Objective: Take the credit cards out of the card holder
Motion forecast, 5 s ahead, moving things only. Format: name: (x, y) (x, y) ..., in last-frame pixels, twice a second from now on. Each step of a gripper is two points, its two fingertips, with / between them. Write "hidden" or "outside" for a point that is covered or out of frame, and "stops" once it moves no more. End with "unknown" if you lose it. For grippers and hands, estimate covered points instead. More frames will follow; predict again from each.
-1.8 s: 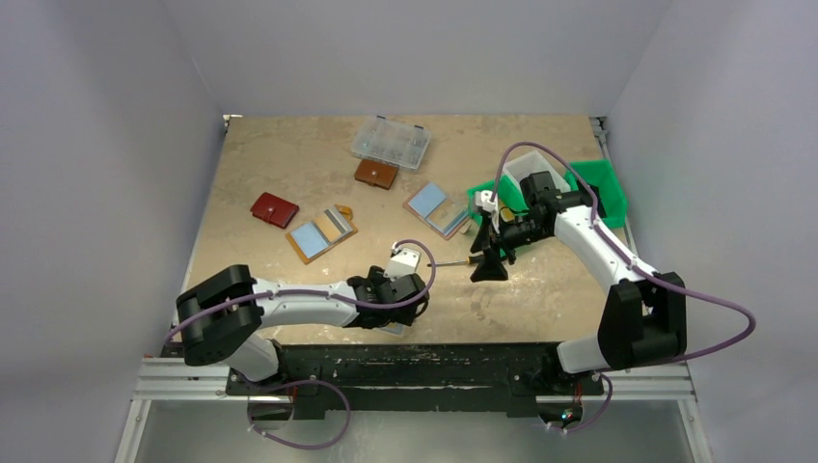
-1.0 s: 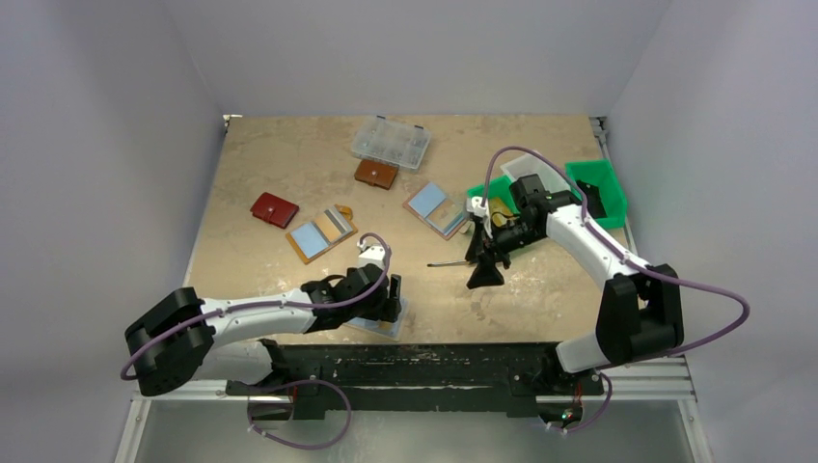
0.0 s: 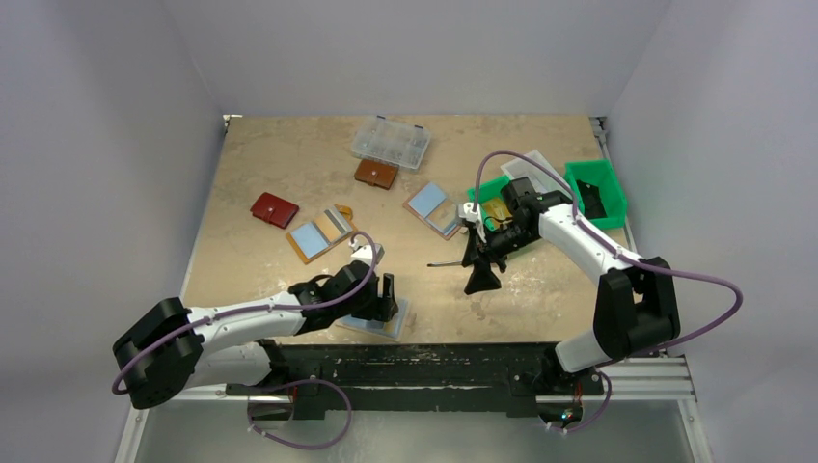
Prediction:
open card holder with blue and orange pockets: (376, 317) (375, 317) (374, 316) (374, 316) (375, 315) (381, 312) (401, 298) (415, 289) (415, 286) (411, 282) (409, 278)
black credit card: hidden hidden hidden hidden (367, 306) (373, 304) (394, 293) (408, 286) (409, 285) stops
robot's left gripper: (373, 305)/(396, 308) (372, 306)/(388, 308) (365, 303)/(381, 305) (360, 303)/(371, 304) (366, 302)/(367, 302) (372, 300)/(372, 300) (399, 287)/(399, 287) (409, 283)/(409, 283) (408, 281)/(408, 281) (404, 278)/(404, 278) (407, 274)/(407, 274)
robot's right gripper: (464, 292)/(461, 266) (463, 292)/(461, 267) (462, 294)/(459, 269) (462, 296)/(459, 271) (462, 297)/(458, 272) (457, 302)/(451, 278) (444, 298)/(440, 282) (433, 290)/(432, 283) (425, 279)/(425, 277) stops

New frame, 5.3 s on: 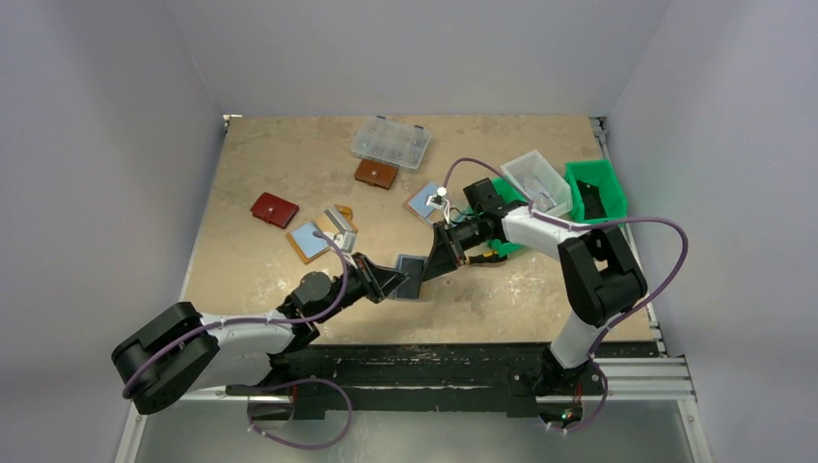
robot's left gripper: (408, 274)/(408, 274) (410, 274)/(410, 274) (407, 274)/(408, 274) (400, 274)/(404, 275) (400, 275)/(401, 275) (399, 273)/(399, 273) (377, 276)/(393, 279) (390, 287)/(404, 292) (405, 290)/(407, 291) (402, 290)/(402, 290) (396, 292)/(396, 292)

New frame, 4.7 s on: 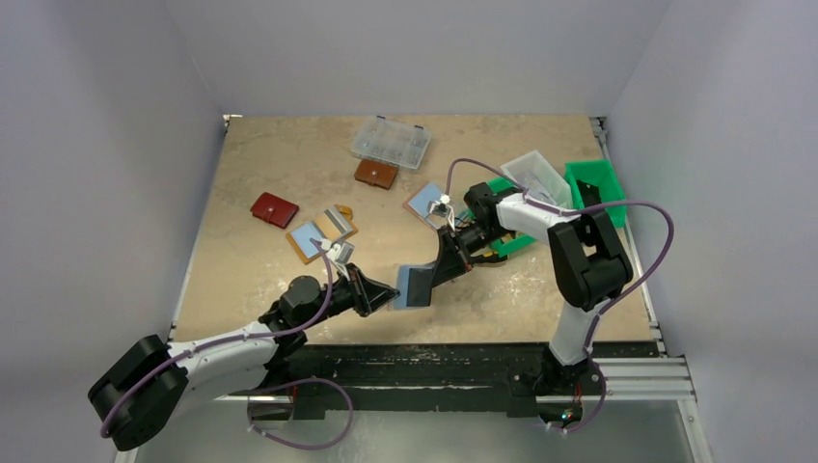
open card holder with blue and orange pockets: (415, 287) (413, 289) (414, 291) (415, 293) (415, 294) (414, 296) (415, 297) (417, 299) (417, 303) stops
black credit card: (419, 287) (418, 289) (417, 291) (416, 293) (414, 294) (413, 294) (412, 296) (412, 297) (413, 300) stops
robot's left gripper: (398, 291)/(398, 291) (393, 293)/(393, 293) (391, 295)/(391, 295) (390, 297)/(390, 297) (390, 300)/(390, 300) (390, 299)/(391, 299) (386, 301)/(394, 301) (395, 310)/(396, 310) (398, 311)/(398, 311) stops

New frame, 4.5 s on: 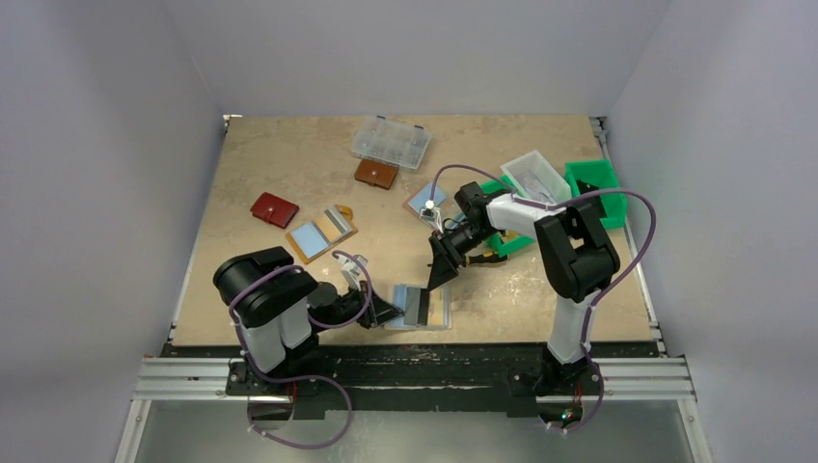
open card holder with blue and orange pockets: (418, 307) (418, 306) (418, 305) (418, 304) (418, 304) (417, 303) (417, 302) (413, 299) (409, 296) (404, 293) (403, 292)
black credit card: (417, 306) (417, 305) (417, 304) (417, 303) (419, 303) (419, 302) (419, 301) (422, 295) (425, 288) (429, 281) (436, 273)
robot's left gripper: (401, 313)/(402, 313) (402, 312)/(402, 312) (402, 311)/(402, 311) (402, 311)/(402, 311) (405, 311)/(405, 311) (405, 310)/(405, 310) (407, 309)/(407, 309) (405, 301)/(405, 301) (394, 295)/(394, 295) (376, 290)/(389, 289) (359, 282)/(377, 278)
robot's right gripper: (428, 288)/(430, 283) (429, 288)/(430, 283) (429, 289)/(430, 283) (427, 294)/(429, 289) (425, 292)/(427, 288) (423, 290)/(425, 287) (422, 288)/(423, 287) (425, 281)/(425, 281) (432, 277)/(432, 277) (438, 274)/(438, 274) (447, 262)/(447, 262)

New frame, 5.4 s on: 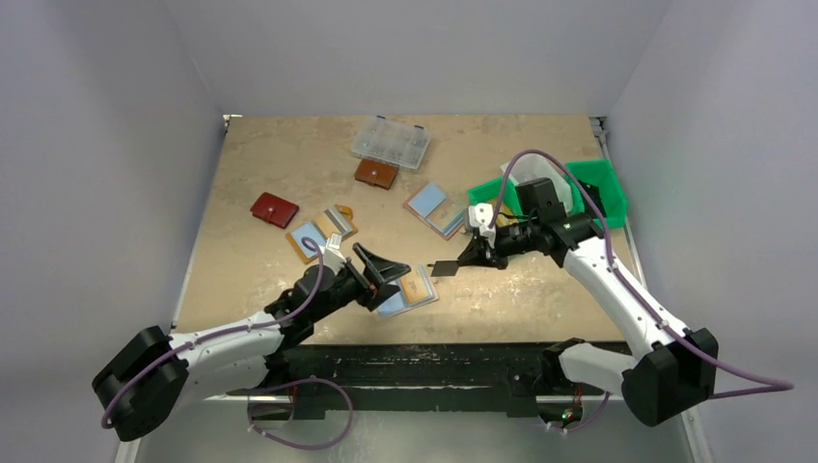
black credit card: (444, 269) (445, 264) (441, 263) (438, 259) (432, 271) (430, 280) (433, 277) (446, 258) (459, 239) (556, 188) (591, 181)
robot's left gripper: (398, 287)/(407, 267) (417, 279)/(421, 255) (433, 271)/(434, 260) (434, 262)/(434, 262) (424, 276)/(424, 276) (424, 285)/(424, 285) (423, 285)/(423, 285) (422, 283)/(422, 283) (379, 269)/(404, 274) (351, 274)/(379, 278) (349, 280)/(379, 285)
robot's right gripper: (457, 262)/(457, 262) (457, 261)/(457, 261) (452, 265)/(452, 265) (452, 271)/(451, 268) (452, 287)/(445, 255) (443, 285)/(441, 264) (442, 282)/(441, 260) (438, 273)/(438, 273) (467, 242)/(467, 242) (589, 176)/(589, 176) (599, 182)/(599, 182)

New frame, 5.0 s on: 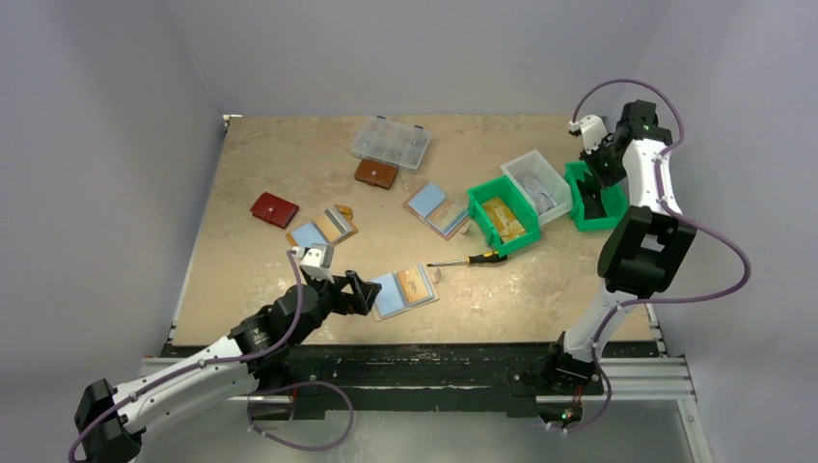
black credit card: (591, 183) (589, 198) stops
robot's left gripper: (349, 280)/(379, 285) (349, 279)/(378, 284) (351, 280)/(380, 284) (357, 283)/(383, 283) (369, 294)/(391, 291) (372, 288)/(393, 286) (369, 271)/(391, 273) (374, 277)/(398, 277) (389, 285)/(404, 284) stops
robot's right gripper: (598, 185)/(598, 185) (593, 195)/(606, 187) (601, 169)/(621, 158) (529, 199)/(552, 178) (516, 212)/(521, 194) (513, 227)/(517, 201) (459, 237)/(470, 201) (446, 250)/(457, 232) (424, 260)/(428, 254) (420, 271)/(423, 269) (419, 275)/(423, 273)

